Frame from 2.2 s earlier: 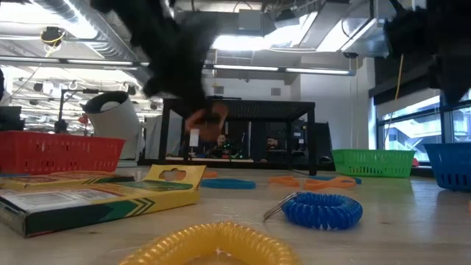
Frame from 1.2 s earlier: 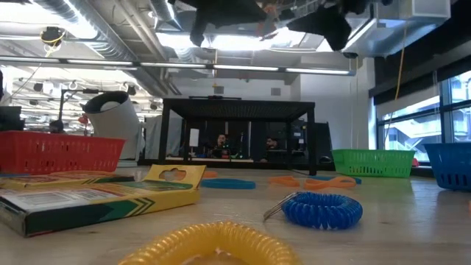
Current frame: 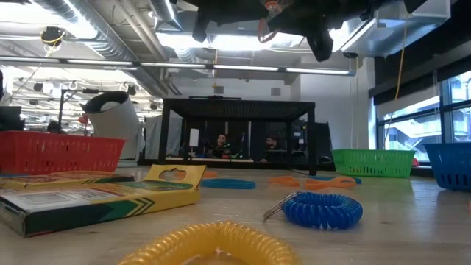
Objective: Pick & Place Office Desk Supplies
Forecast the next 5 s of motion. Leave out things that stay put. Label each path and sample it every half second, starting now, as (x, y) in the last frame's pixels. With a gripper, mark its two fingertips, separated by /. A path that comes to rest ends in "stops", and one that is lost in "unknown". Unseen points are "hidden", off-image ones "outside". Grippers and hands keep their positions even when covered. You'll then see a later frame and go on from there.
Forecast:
orange rubber wristband: (268, 21) (326, 40) (372, 55) hidden hidden hidden hidden hidden hidden hidden hidden
robot's left gripper: (268, 15)/(268, 15) (263, 24)/(269, 15) (214, 98)/(226, 89) (160, 129)/(170, 126) (64, 140)/(70, 139) outside outside outside (24, 163)/(24, 163) (184, 14)/(184, 13) outside
robot's right gripper: (269, 27)/(269, 28) (275, 40)/(275, 40) (413, 59)/(413, 59) outside outside outside outside outside (410, 24)/(409, 43) outside outside

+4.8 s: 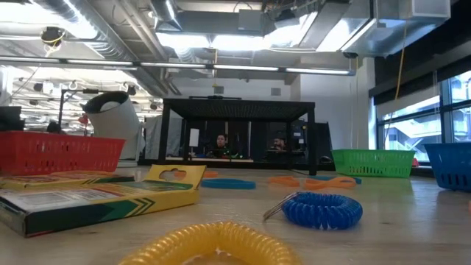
blue rubber wristband: hidden hidden hidden hidden hidden (389, 41) (430, 62) hidden hidden hidden hidden
robot's left gripper: outside outside outside outside outside (238, 36)/(245, 19) (205, 79)/(212, 71) (204, 80)/(211, 72) (200, 84)/(207, 77) (197, 93)/(203, 88) (197, 133)/(199, 131)
robot's right gripper: outside outside outside outside outside (352, 50)/(352, 51) outside outside outside outside outside

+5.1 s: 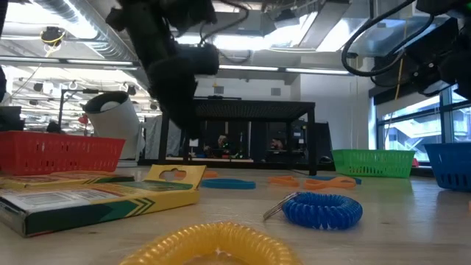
orange rubber wristband: (330, 183) (330, 183) (330, 183) (330, 183) (330, 183) (332, 181) (334, 179) (333, 78) (366, 21) (455, 67) hidden
robot's left gripper: (195, 141)/(197, 140) (180, 150)/(182, 148) (227, 133)/(228, 130) (220, 157)/(225, 151) (221, 91)/(230, 71) (214, 59)/(222, 34) (215, 61)/(223, 37) (212, 72)/(221, 53) (230, 70)/(239, 53) (235, 65)/(244, 47) (234, 65)/(243, 48)
robot's right gripper: outside outside (448, 95)/(451, 107) (376, 82)/(366, 92) (368, 151)/(344, 150) (349, 195)/(333, 187) (340, 187)/(340, 187) (314, 56)/(314, 56) outside outside outside

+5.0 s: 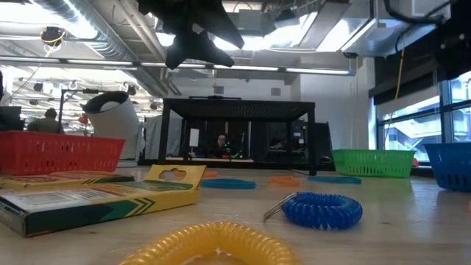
orange rubber wristband: hidden hidden (465, 110) (464, 129) hidden (466, 140) (466, 138) (467, 137) (468, 136) hidden hidden
robot's left gripper: (234, 65)/(243, 48) (234, 64)/(244, 47) (232, 60)/(242, 41) (230, 54)/(239, 33) (227, 50)/(237, 29) (227, 51)/(237, 31) (227, 51)/(237, 31) (227, 52)/(238, 31) (238, 53)/(250, 36) (250, 88)/(263, 74) (256, 93)/(267, 76)
robot's right gripper: outside outside outside outside outside outside outside outside/(465, 129) outside (467, 115)/outside (461, 60)/(468, 80)

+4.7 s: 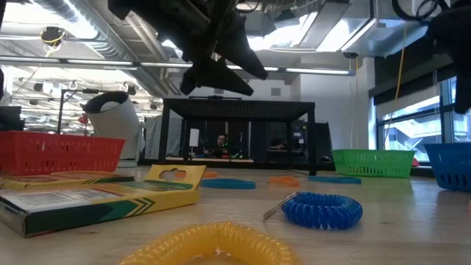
blue rubber wristband: (227, 183) (227, 183) (227, 183) (234, 160) (251, 101) (268, 43) (281, 7) (283, 5) (287, 5) hidden (362, 15)
robot's left gripper: (254, 92)/(266, 78) (226, 128)/(234, 117) (237, 181)/(239, 185) (217, 212)/(216, 213) (242, 155)/(242, 155) (279, 12)/(279, 12) outside outside outside outside (284, 23)/(290, 5)
robot's right gripper: (463, 112)/outside outside/(462, 67) (455, 37)/(445, 66) (462, 36)/(451, 67) (436, 36)/(430, 64) outside/(355, 19) outside outside outside outside (357, 35)/(357, 36)

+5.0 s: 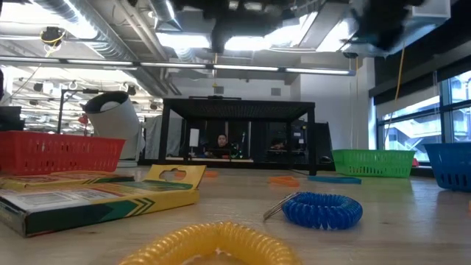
orange rubber wristband: (197, 174) (197, 174) (197, 174) (197, 174) (197, 174) (197, 174) (197, 174) (201, 164) (217, 114) (236, 52) (243, 4)
robot's left gripper: (284, 23)/(290, 5) (240, 92)/(250, 82) (226, 106)/(235, 100) (186, 137)/(189, 139) (190, 159)/(189, 161) (190, 166)/(188, 168) (188, 185)/(186, 188) (185, 187)/(185, 187) (224, 113)/(224, 113) (245, 36)/(245, 36) outside
robot's right gripper: (357, 35)/(357, 36) outside outside outside outside outside outside outside outside (366, 59)/(368, 73) outside/(301, 5)

